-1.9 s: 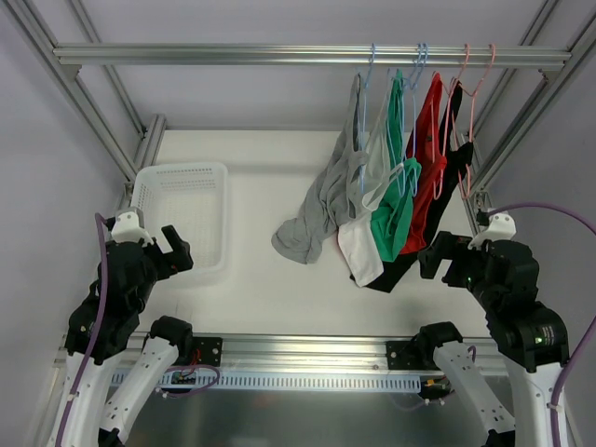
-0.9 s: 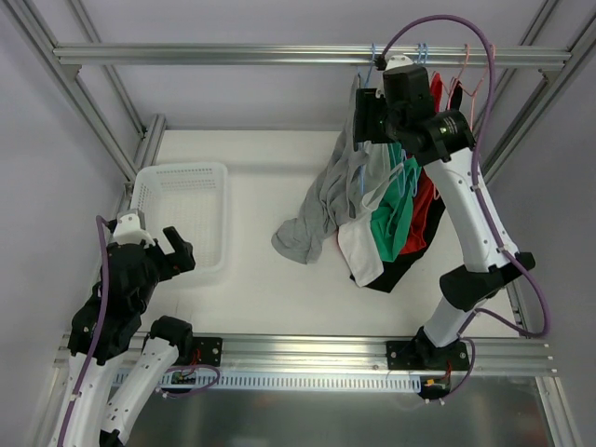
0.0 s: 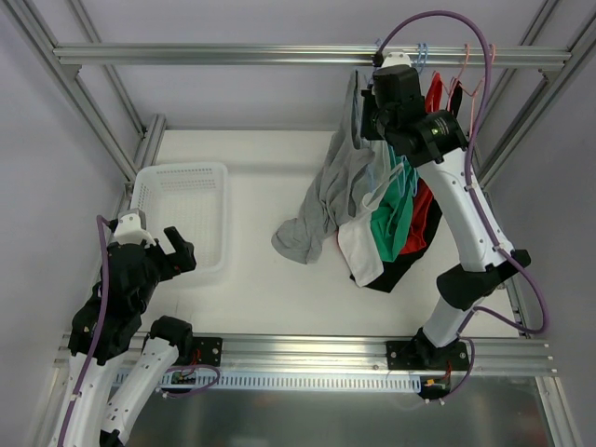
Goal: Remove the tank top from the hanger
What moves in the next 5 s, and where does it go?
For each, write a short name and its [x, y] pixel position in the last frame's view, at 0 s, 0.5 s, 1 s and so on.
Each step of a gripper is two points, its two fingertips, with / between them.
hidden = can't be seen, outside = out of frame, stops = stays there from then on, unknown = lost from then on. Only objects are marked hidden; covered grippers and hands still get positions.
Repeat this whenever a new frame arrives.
grey tank top: [326, 194] [324, 188] [328, 195] [326, 223] [328, 231] [327, 231] [323, 239] [317, 268] [318, 278] stops
blue wire hanger: [366, 114] [364, 105] [363, 135] [361, 205] [362, 211] [361, 215] [353, 226] [339, 221] [345, 148] [356, 148] [364, 173]
robot's left gripper: [154, 253]/[191, 244] [155, 253]/[191, 244] [185, 238]/[218, 235] [278, 169]/[302, 183] [313, 175]/[320, 180] [314, 172]/[314, 172] [269, 153]/[270, 153] [260, 184]/[261, 184] [293, 260]/[293, 260] [295, 260]/[297, 260] [267, 241]/[293, 255]
robot's right gripper: [368, 122]/[368, 122] [366, 112]/[366, 112] [370, 143]/[370, 143] [376, 219]/[376, 219] [378, 229]/[378, 229] [377, 231]/[377, 231] [372, 251]/[372, 251] [369, 261]/[369, 261] [345, 184]/[345, 184] [368, 180]/[368, 180] [365, 191]/[365, 191]

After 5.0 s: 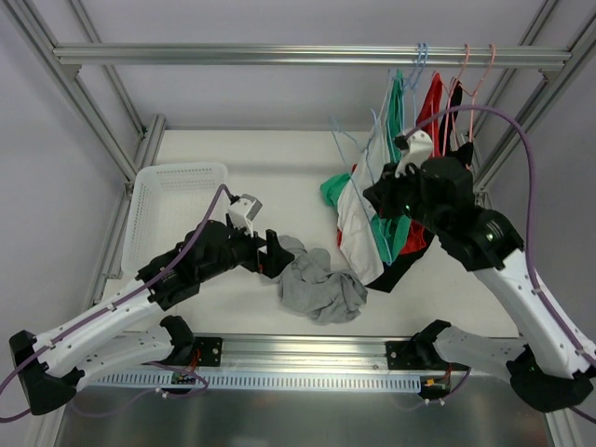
grey tank top: [317, 282] [317, 282] [317, 282] [320, 285] [283, 235] [236, 213] [186, 242] stops
blue wire hanger: [365, 177] [345, 130] [335, 114] [330, 117] stops
blue wire hanger: [401, 119] [401, 119] [401, 119] [401, 119] [401, 119] [401, 119] [401, 119] [401, 119] [395, 118] [384, 112] [384, 123]
robot's left gripper: [267, 241]/[293, 255] [254, 254]/[283, 266] [262, 261]/[292, 274] [293, 270]/[322, 284] [294, 264]/[296, 265] [182, 184]/[185, 183] [164, 232]/[198, 215] [188, 247]/[221, 244] [199, 244]/[229, 251] [201, 245]/[231, 252] [209, 238]/[237, 249]
robot's right gripper: [365, 191]/[365, 191] [342, 119]/[342, 119] [327, 128]/[335, 127] [357, 201]/[390, 190] [380, 261]/[408, 244] [375, 256]/[404, 242] [376, 199]/[411, 190] [380, 138]/[411, 133] [381, 127]/[399, 123] [383, 122]/[383, 122] [381, 123]/[381, 123]

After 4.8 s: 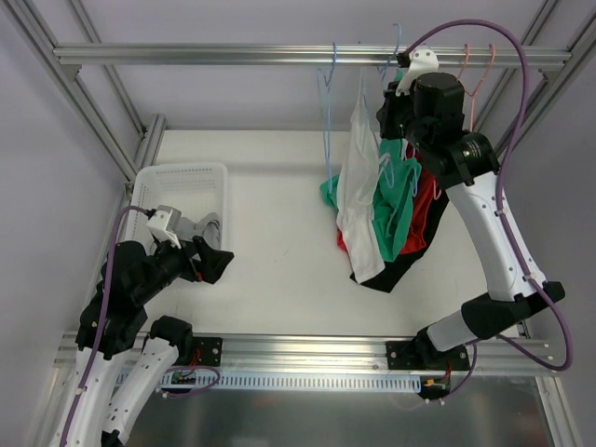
white tank top: [360, 192] [364, 205] [388, 258] [391, 270] [378, 269] [346, 281] [340, 285] [351, 292] stops
blue wire hanger: [379, 104] [392, 153] [445, 245] [450, 254] [425, 279] [390, 253] [374, 179] [406, 138] [413, 167] [373, 116] [348, 114]
robot's left gripper: [203, 244]/[232, 252] [222, 187]/[246, 206] [367, 164]/[393, 197] [396, 176]/[401, 183] [357, 173]/[357, 173] [302, 192]/[303, 193] [284, 241]/[284, 241] [307, 265]/[309, 266] [277, 247]/[306, 265] [272, 250]/[301, 268] [281, 260]/[310, 278]
robot's right gripper: [380, 113]/[380, 113] [397, 168]/[397, 168] [448, 261]/[448, 261] [460, 279]/[460, 279] [432, 291]/[432, 291] [424, 298]/[424, 298] [374, 223]/[374, 223] [402, 185]/[402, 185] [420, 197]/[420, 197] [370, 128]/[370, 128] [338, 131]/[346, 129]

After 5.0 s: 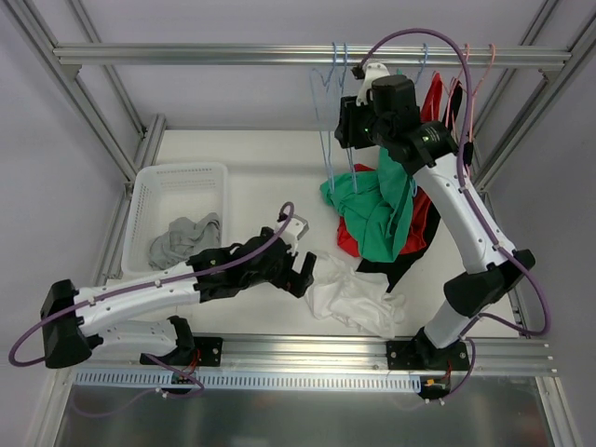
white tank top: [352, 294] [352, 294] [310, 278] [241, 245] [186, 223] stops
green tank top: [379, 192] [379, 192] [379, 192] [379, 192] [379, 192] [379, 192] [377, 188] [379, 201] [383, 222] [388, 237] [374, 243]
blue wire hanger: [411, 119] [411, 119] [411, 119] [411, 119] [411, 119] [411, 119] [406, 113] [413, 159] [432, 213] [447, 247] [436, 266]
robot's left gripper: [284, 261]/[313, 279] [340, 276]/[366, 298] [328, 278]/[328, 279] [194, 184]/[195, 184] [166, 210]/[195, 187] [197, 233]/[230, 228] [207, 242]/[238, 243] [248, 218]/[271, 233] [365, 161]/[394, 190] [398, 170]/[399, 171] [342, 152]/[343, 153]
robot's right gripper: [337, 134]/[349, 132] [408, 197]/[448, 188] [423, 224]/[464, 214] [411, 223]/[451, 212] [408, 175]/[449, 169] [406, 121]/[416, 120] [407, 114]/[407, 114] [410, 132]/[410, 132] [441, 223]/[441, 223] [456, 261]/[456, 261] [446, 301]/[446, 301]

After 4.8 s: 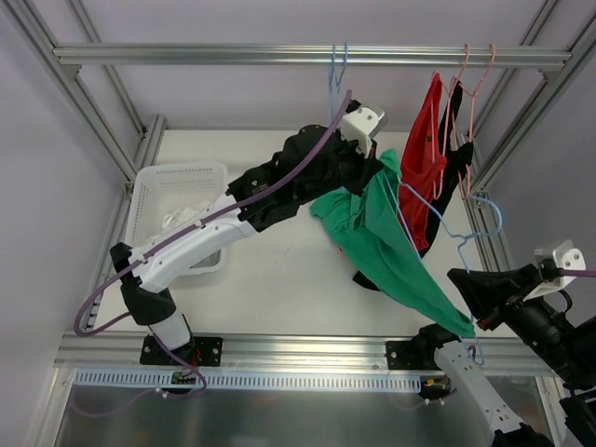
green tank top: [384, 237] [359, 253] [343, 262] [341, 263] [340, 263] [338, 263] [338, 263] [319, 250] [214, 177] [198, 194] [198, 215]
blue wire hanger: [444, 253] [424, 287] [445, 97] [418, 100] [390, 108] [366, 115] [368, 114] [358, 114] [364, 115] [356, 115] [355, 115]
robot's left gripper: [381, 163]/[381, 163] [302, 184]/[303, 185] [289, 282]/[290, 282] [275, 257]/[282, 261] [274, 251]/[303, 269] [294, 246]/[324, 263] [323, 255]/[351, 270] [299, 248]/[300, 249] [204, 130]/[206, 130] [158, 164]/[160, 163] [187, 219]/[188, 218]
robot's right gripper: [451, 269]/[451, 269] [441, 311]/[441, 311] [435, 134]/[435, 134] [425, 196]/[425, 196] [380, 112]/[380, 112] [359, 119]/[361, 119] [393, 190]/[430, 181] [425, 227]/[463, 214] [422, 226]/[460, 213] [410, 217]/[448, 205] [413, 190]/[455, 185]

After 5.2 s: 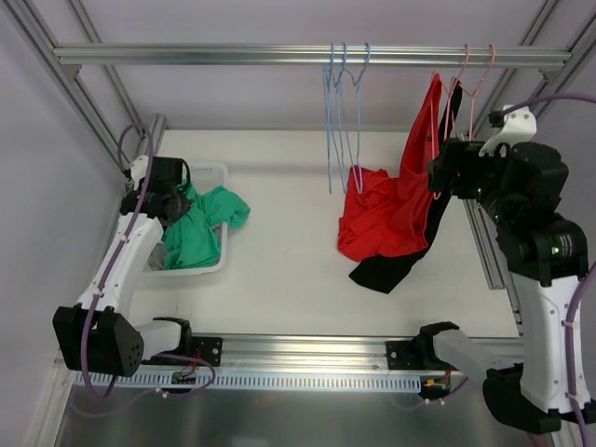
green tank top: [198, 223] [163, 173] [172, 199] [172, 166] [176, 188] [181, 210] [180, 215] stops
red tank top: [398, 195] [398, 195] [398, 195] [398, 195] [398, 195] [398, 195] [398, 195] [391, 189] [387, 184] [399, 211] [405, 241]
pink wire hanger: [442, 122] [442, 122] [442, 122] [442, 122] [442, 122] [442, 122] [442, 122] [426, 117] [421, 110] [451, 193] [461, 235]
robot's left gripper: [177, 209]/[179, 208] [122, 133]/[123, 132] [139, 148]/[140, 146] [152, 130]/[153, 129] [154, 162]/[155, 162] [152, 169]/[154, 167] [177, 213]/[208, 203] [191, 234]/[221, 233] [221, 225]/[244, 236] [343, 143]/[368, 173] [423, 181]/[428, 189]
robot's right gripper: [430, 163]/[473, 164] [431, 146]/[471, 150] [428, 148]/[467, 150] [421, 149]/[459, 152] [416, 152]/[453, 154] [413, 153]/[449, 155] [419, 122]/[456, 123] [428, 117]/[428, 117] [424, 108]/[424, 108] [454, 202]/[454, 202] [468, 259]/[468, 259]

